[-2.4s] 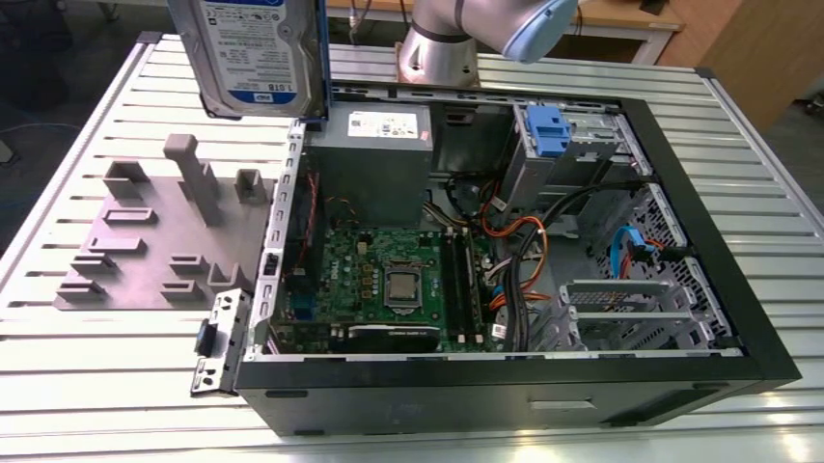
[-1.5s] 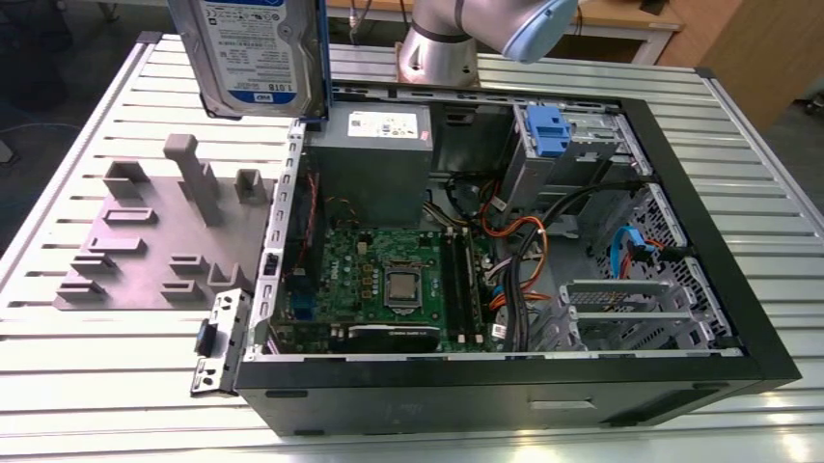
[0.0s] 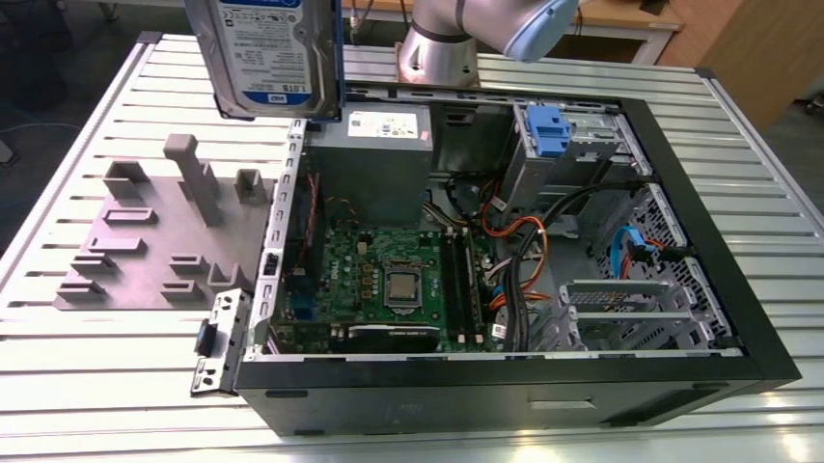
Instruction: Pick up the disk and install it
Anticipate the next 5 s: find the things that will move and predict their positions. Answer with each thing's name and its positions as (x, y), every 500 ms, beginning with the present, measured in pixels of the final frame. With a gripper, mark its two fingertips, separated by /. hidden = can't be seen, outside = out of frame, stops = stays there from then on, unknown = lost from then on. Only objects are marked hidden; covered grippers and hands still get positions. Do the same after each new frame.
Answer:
hard disk in blue caddy: (264, 37) (275, 38) (285, 39) (285, 39) (285, 40) (286, 44) (310, 48) (335, 51) (342, 62) (355, 70) (375, 73)
gripper: outside outside outside outside outside outside outside/(267, 3) outside/(289, 7) outside/(297, 17) (312, 8)/(309, 27) (336, 12)/(333, 32)

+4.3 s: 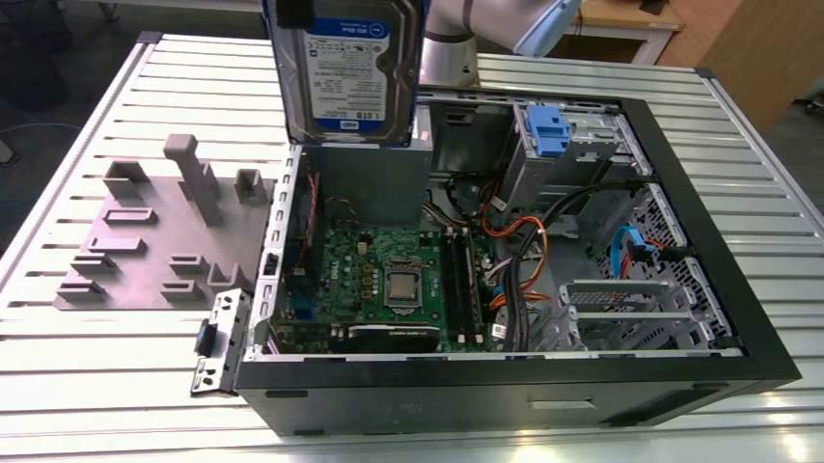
hard disk in blue caddy: (348, 68) (367, 72) (376, 74) (379, 75) (380, 75) (384, 75) (396, 76) (407, 78) (418, 80) (429, 82) (441, 83)
gripper: (306, 5)/(302, 24) (327, 11)/(324, 30) (338, 12)/(335, 32) (339, 12)/(336, 32) (339, 12)/(336, 32) (344, 13)/(342, 33) (359, 15)/(358, 34) (364, 19)/(363, 39) (382, 23)/(382, 44) (405, 26)/(406, 46) (410, 27)/(412, 47)

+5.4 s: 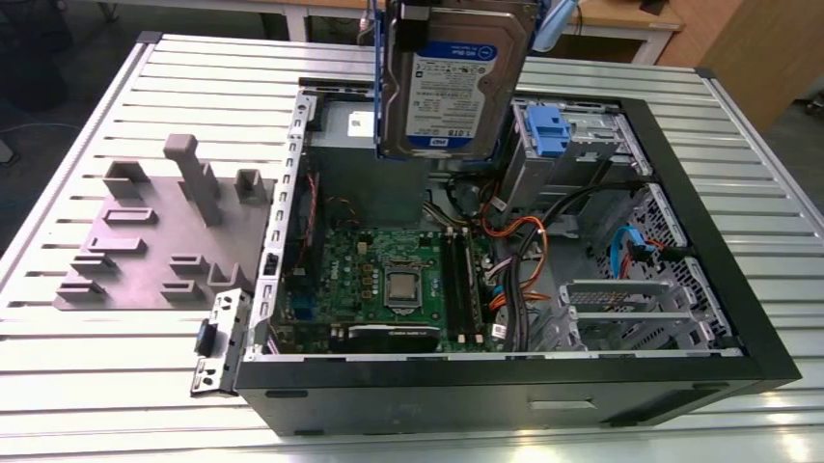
hard disk in blue caddy: (449, 85) (449, 86) (449, 88) (449, 89) (449, 91) (450, 92) (450, 93) (450, 93) (451, 94) (457, 95) (464, 96)
gripper: (411, 27)/(412, 47) (411, 29)/(412, 49) (411, 30)/(412, 51) (411, 31)/(412, 52) (411, 32)/(413, 52) (411, 33)/(413, 54) (411, 34)/(413, 55) (411, 35)/(413, 56) (412, 35)/(414, 56) (421, 36)/(423, 57) (427, 37)/(429, 58)

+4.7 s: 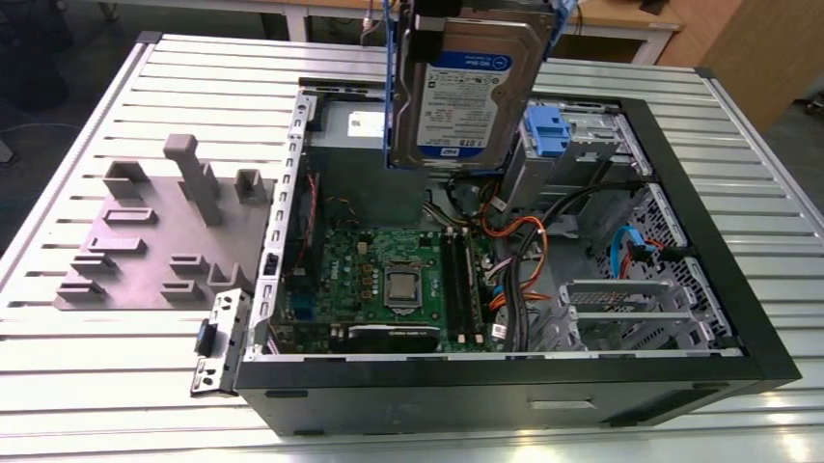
hard disk in blue caddy: (461, 95) (467, 97) (470, 100) (471, 106) (473, 109) (475, 112) (477, 115) (479, 118) (485, 127) (491, 135) (494, 141)
gripper: (423, 36)/(425, 57) (429, 37)/(432, 58) (432, 40)/(435, 61) (433, 46)/(436, 68) (434, 51)/(437, 74) (434, 55)/(437, 78) (436, 57)/(439, 80) (441, 58)/(445, 82) (446, 63)/(450, 87) (451, 76)/(455, 101) (453, 83)/(457, 110)

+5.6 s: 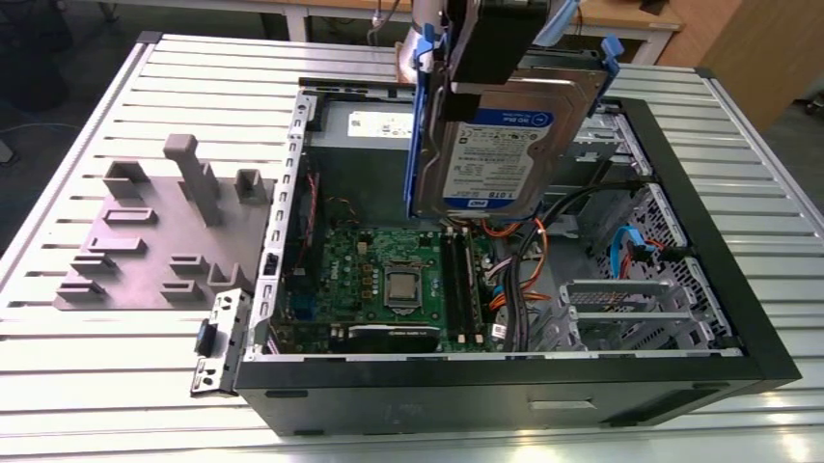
hard disk in blue caddy: (494, 145) (499, 151) (511, 155) (527, 157) (529, 160) (531, 163) (533, 166) (538, 167) (544, 169) stops
gripper: (454, 87)/(458, 114) (457, 93)/(461, 120) (472, 96)/(476, 124) (489, 99)/(495, 127) (495, 110)/(501, 139) (495, 110)/(502, 139) (496, 110)/(502, 139) (500, 111)/(506, 139) (507, 111)/(514, 140) stops

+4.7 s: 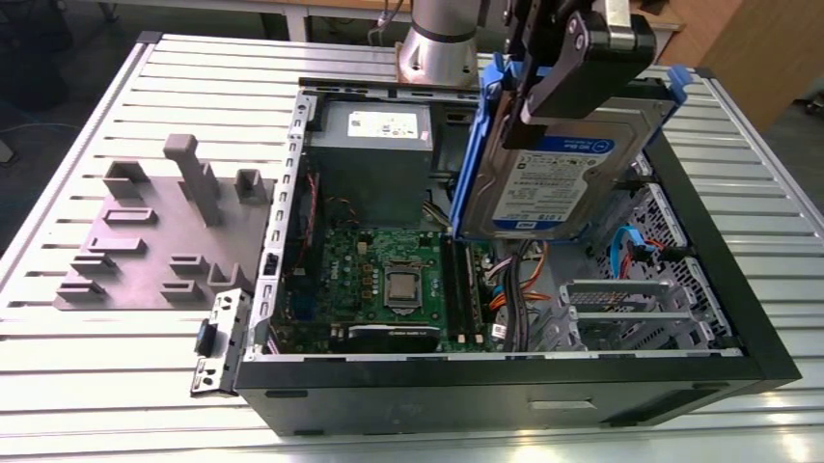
hard disk in blue caddy: (548, 170) (550, 170) (550, 170) (552, 173) (557, 182) (567, 193) (579, 204) (592, 213) (607, 220) (622, 227) (637, 235)
gripper: (512, 112)/(520, 141) (513, 112)/(521, 141) (514, 112)/(521, 141) (514, 113)/(522, 142) (518, 125)/(526, 155) (528, 139)/(537, 171) (540, 148)/(549, 180) (556, 156)/(566, 188) (571, 165)/(582, 198) (583, 176)/(594, 209) (601, 182)/(613, 215)

